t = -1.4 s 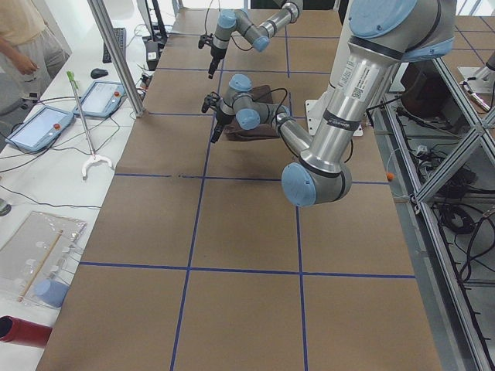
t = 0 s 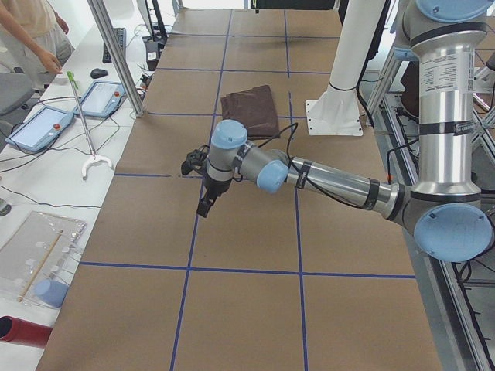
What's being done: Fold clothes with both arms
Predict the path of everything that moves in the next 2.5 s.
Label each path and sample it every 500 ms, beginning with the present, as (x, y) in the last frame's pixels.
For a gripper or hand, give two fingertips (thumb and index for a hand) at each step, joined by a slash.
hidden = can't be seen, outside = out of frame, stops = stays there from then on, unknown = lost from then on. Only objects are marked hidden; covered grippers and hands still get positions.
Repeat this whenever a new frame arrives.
reacher stick with green handle and white claw: (88, 136) (87, 134) (85, 130) (81, 125) (76, 120) (73, 116)
human hand: (61, 66)/(61, 73) (68, 70)/(64, 76) (69, 71)/(64, 76) (59, 66)/(55, 74) (50, 62)/(46, 71) (43, 60)/(40, 70)
robot's left gripper: (203, 214)/(216, 195) (236, 260)/(243, 234) (247, 262)/(252, 235) (237, 259)/(244, 232) (234, 258)/(242, 232) (233, 256)/(241, 230)

